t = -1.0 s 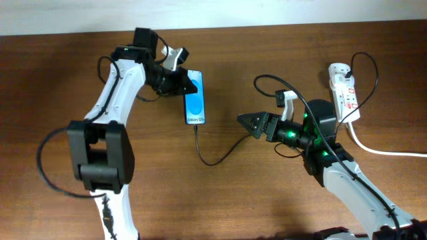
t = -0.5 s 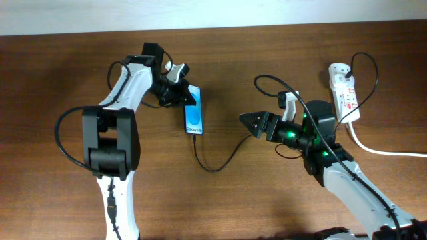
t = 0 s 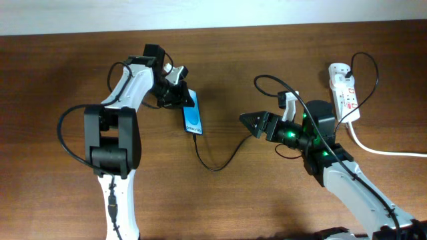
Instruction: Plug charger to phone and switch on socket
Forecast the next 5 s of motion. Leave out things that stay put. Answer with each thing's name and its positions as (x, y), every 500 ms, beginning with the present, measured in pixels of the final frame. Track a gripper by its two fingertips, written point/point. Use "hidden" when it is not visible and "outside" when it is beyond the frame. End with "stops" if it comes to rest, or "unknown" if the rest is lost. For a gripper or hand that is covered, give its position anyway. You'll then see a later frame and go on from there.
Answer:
robot's left gripper: (190, 106)/(194, 105) (181, 108)/(195, 106) (162, 72)/(184, 71) (146, 69)/(180, 70) stops
robot's right gripper: (242, 117)/(256, 120) (242, 117)/(256, 120) (242, 118)/(256, 122) (242, 118)/(256, 121) (297, 87)/(326, 95) (425, 44)/outside (374, 84)/(396, 105) (358, 91)/(382, 110) (354, 91)/(379, 108) (354, 91)/(378, 109) (352, 91)/(375, 109)

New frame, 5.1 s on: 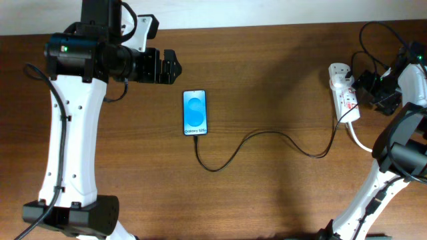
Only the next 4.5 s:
robot's left gripper: (146, 69)/(180, 70) (146, 69)/(180, 70) (146, 69)/(180, 70) (146, 69)/(180, 70) (146, 69)/(180, 70) (146, 69)/(179, 69) (146, 69)/(179, 69) (146, 69)/(179, 69) (130, 126)/(166, 130) (108, 145)/(147, 147)
robot's right gripper: (352, 91)/(375, 109) (366, 98)/(387, 119) (380, 44)/(412, 66) (285, 108)/(323, 106) (306, 116)/(348, 110) (305, 138)/(344, 131) (291, 147)/(325, 142) stops

